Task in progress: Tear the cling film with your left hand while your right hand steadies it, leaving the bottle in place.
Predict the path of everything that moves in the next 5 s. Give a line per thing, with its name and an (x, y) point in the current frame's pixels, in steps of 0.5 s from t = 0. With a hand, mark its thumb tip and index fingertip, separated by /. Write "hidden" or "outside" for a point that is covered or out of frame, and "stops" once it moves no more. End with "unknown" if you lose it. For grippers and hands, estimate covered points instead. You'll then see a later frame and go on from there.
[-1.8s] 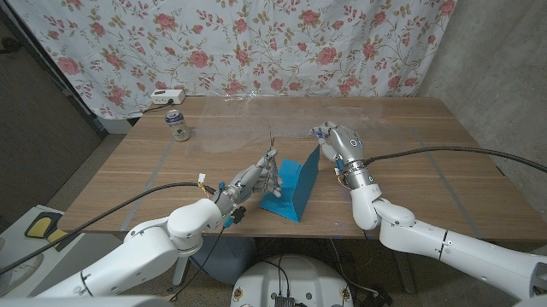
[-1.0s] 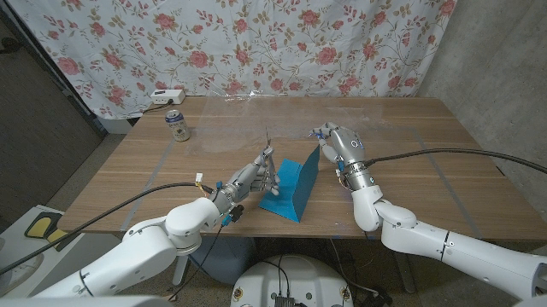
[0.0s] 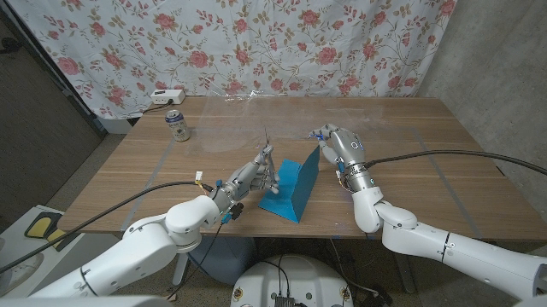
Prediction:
left robot hand: (271, 147)/(274, 172) (272, 147)/(275, 172) (272, 147)/(275, 173) (273, 148)/(276, 173) (276, 152)/(278, 174) (278, 159)/(278, 177) (276, 159)/(276, 177) (274, 153)/(276, 174) (273, 146)/(276, 170) (273, 143)/(277, 169) (273, 141)/(278, 168)

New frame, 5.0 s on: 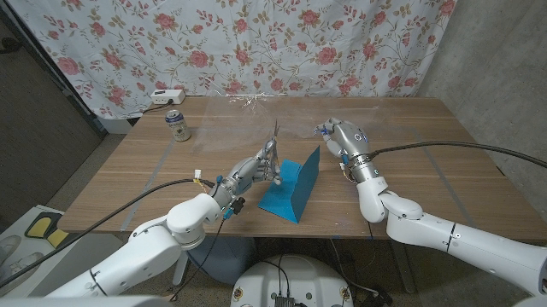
left robot hand: (273, 141)/(278, 168) (268, 141)/(274, 167) (265, 141)/(273, 167) (264, 141)/(273, 167) (263, 140)/(273, 166) (263, 139)/(272, 165) (262, 137)/(272, 164) (266, 140)/(273, 165) (270, 145)/(273, 166) (267, 143)/(272, 167) (261, 141)/(268, 167)
right robot hand: (322, 133)/(315, 130) (318, 134)/(311, 130) (315, 134)/(309, 130) (315, 134)/(308, 130) stops

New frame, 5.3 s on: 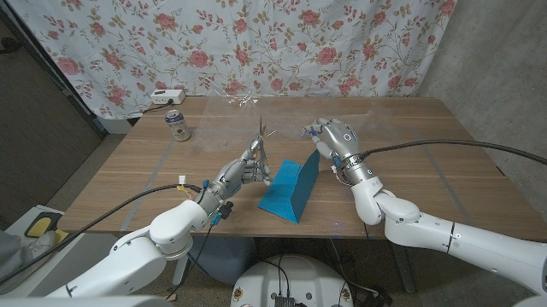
metal scissors: (262, 149) (263, 153) (263, 157) (263, 161) (260, 161) (260, 160) (260, 159) (257, 158) (254, 154) stops
left robot hand: (258, 140)/(266, 167) (261, 144)/(268, 172) (260, 148)/(268, 176) (259, 151)/(267, 180) (256, 152)/(264, 180) (259, 153)/(264, 179) (260, 157)/(264, 179) (255, 154)/(262, 180) (251, 149)/(260, 174) stops

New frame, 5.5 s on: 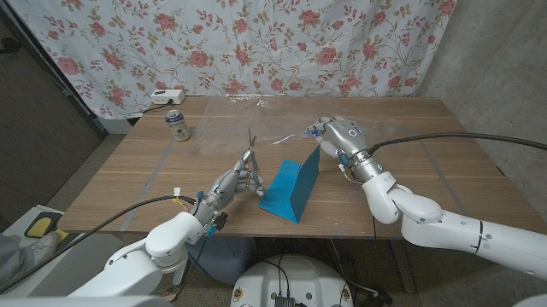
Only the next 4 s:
metal scissors: (253, 160) (253, 161) (256, 159) (258, 159) (260, 159) (262, 159) (263, 159) (261, 155) (259, 150)
left robot hand: (250, 152)/(260, 178) (250, 152)/(260, 179) (254, 148)/(262, 176) (256, 149)/(263, 177) (258, 152)/(264, 177) (261, 154)/(266, 177) (264, 157)/(267, 177) (259, 148)/(265, 173) (255, 142)/(264, 170)

